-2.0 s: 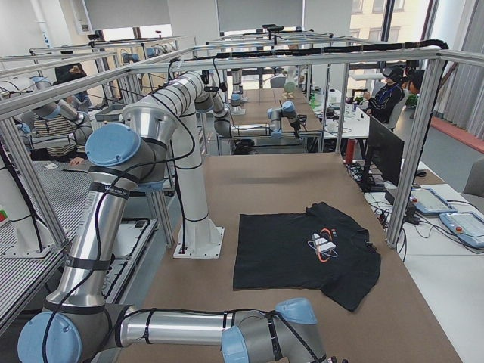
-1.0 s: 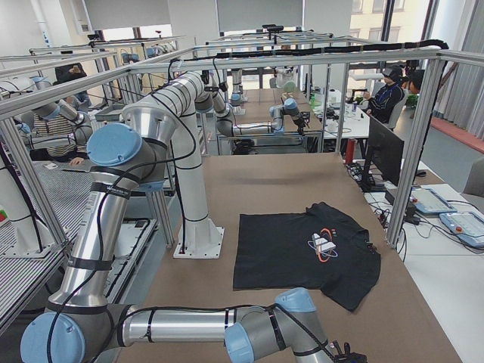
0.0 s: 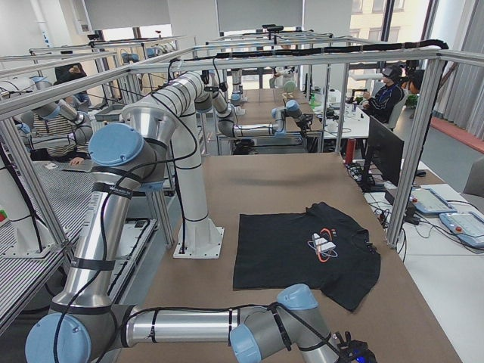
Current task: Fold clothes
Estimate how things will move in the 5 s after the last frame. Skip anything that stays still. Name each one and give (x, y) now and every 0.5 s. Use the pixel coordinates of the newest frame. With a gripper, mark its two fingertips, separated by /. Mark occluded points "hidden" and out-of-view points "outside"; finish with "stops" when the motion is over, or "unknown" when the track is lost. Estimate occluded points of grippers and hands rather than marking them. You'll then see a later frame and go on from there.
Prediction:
left gripper: (305, 148)/(307, 147) (310, 156)/(313, 155) (315, 171)/(317, 170) (320, 186)/(321, 184) (325, 201)/(326, 199) (324, 203)/(325, 201) (323, 204)/(323, 202) (323, 203)/(324, 201) (324, 200)/(325, 199) (326, 201)/(327, 200) (329, 204)/(330, 203)

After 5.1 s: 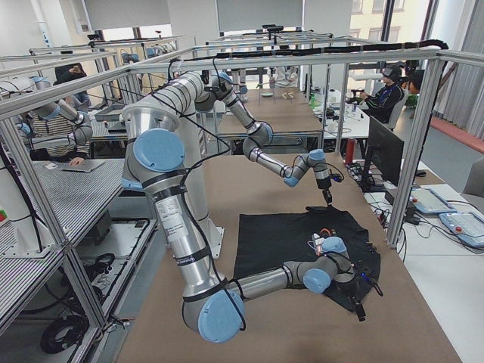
left gripper: (330, 205)/(330, 204) (328, 215)/(329, 214) (327, 225)/(327, 223) stops
right gripper: (362, 321)/(362, 316) (362, 321)/(362, 316) (361, 321)/(361, 316) (358, 320)/(358, 314) (355, 318)/(355, 313) (352, 316)/(352, 311) (353, 316)/(353, 311) (355, 317)/(355, 311) (357, 317)/(357, 312) (355, 315)/(356, 312) (358, 310)/(358, 309)

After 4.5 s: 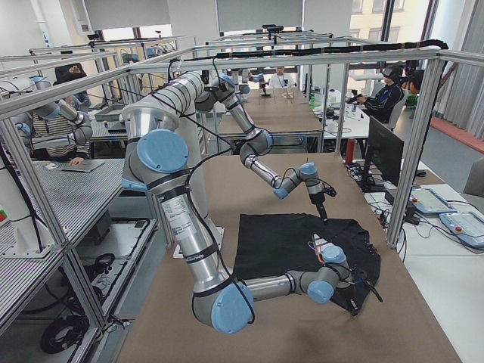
left gripper: (325, 225)/(327, 222) (325, 225)/(327, 222) (325, 223)/(327, 221) (326, 218)/(328, 216) (327, 213)/(329, 211) (327, 210)/(329, 208) (319, 208)/(321, 206) (302, 208)/(304, 205) (280, 208)/(283, 206) (252, 210)/(254, 208) (246, 214)/(248, 211)
right gripper: (355, 315)/(355, 312) (358, 310)/(359, 308) (357, 296)/(358, 295) (348, 264)/(349, 263) (340, 244)/(342, 243) (335, 243)/(336, 240) (319, 245)/(321, 242) (295, 251)/(296, 247) (268, 257)/(270, 253) (240, 264)/(241, 260) (233, 273)/(235, 270)

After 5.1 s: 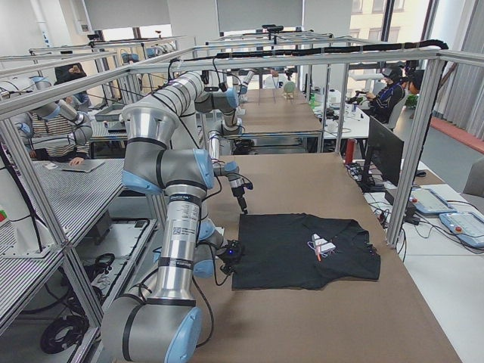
black T-shirt: (303, 252) (303, 252) (303, 252) (303, 252) (303, 252) (303, 252) (303, 250) (300, 244) (297, 238) (292, 235) (284, 238)
left gripper: (245, 215)/(247, 213) (243, 215)/(245, 213) (241, 215)/(243, 213) (241, 213)/(242, 213) (241, 213)/(242, 213) (241, 213)/(242, 212) (242, 209)/(242, 208) (244, 194)/(244, 193) (245, 180)/(246, 179) (250, 172)/(251, 171) (260, 173)/(261, 173)
right gripper: (231, 276)/(234, 272) (231, 276)/(234, 272) (231, 276)/(233, 273) (231, 280)/(233, 277) (231, 290)/(233, 286) (232, 293)/(234, 289) (233, 283)/(234, 282) (233, 264)/(234, 263) (233, 245)/(234, 244) (238, 237)/(239, 235) (249, 244)/(251, 243)

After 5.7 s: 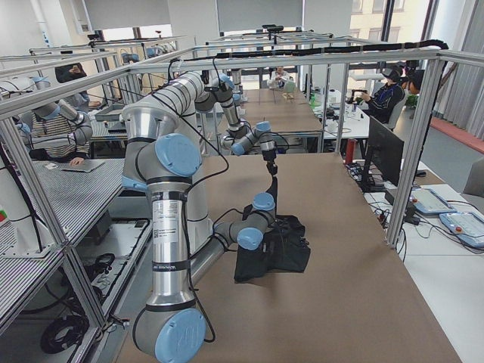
black T-shirt: (271, 242) (273, 241) (273, 243) (273, 246) (273, 246) (273, 246) (273, 246) (273, 246) (274, 245) (283, 243) (303, 246)
left gripper: (274, 176)/(275, 175) (286, 187)/(287, 186) (291, 193)/(293, 191) (289, 195)/(292, 194) (272, 202)/(274, 199) (259, 207)/(260, 205) (254, 208)/(255, 207) (249, 209)/(250, 209) (255, 207)/(256, 206) (275, 205)/(276, 204) (314, 212)/(316, 211)
right gripper: (266, 256)/(268, 254) (283, 265)/(284, 264) (294, 269)/(295, 267) (299, 268)/(302, 265) stops

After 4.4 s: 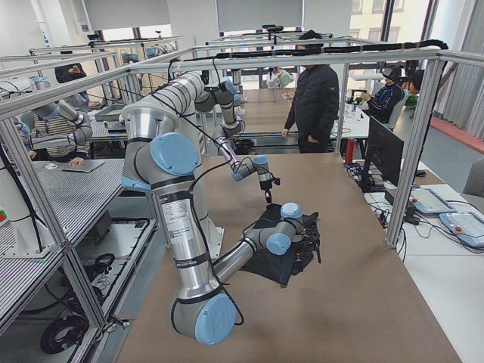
black T-shirt: (280, 243) (300, 245) (318, 247) stops
left gripper: (269, 204)/(270, 203) (308, 211)/(310, 210) (344, 217)/(346, 216) (345, 208)/(347, 207) (344, 201)/(347, 200) (338, 201)/(342, 199) (336, 201)/(339, 199) stops
right gripper: (298, 269)/(300, 266) (298, 270)/(301, 267) (299, 270)/(301, 267) (304, 265)/(307, 262) (309, 260)/(312, 257) (314, 254)/(316, 251) (317, 257)/(318, 254) (318, 270)/(319, 266) (320, 279)/(321, 275) (317, 272)/(319, 269) (312, 257)/(314, 254)

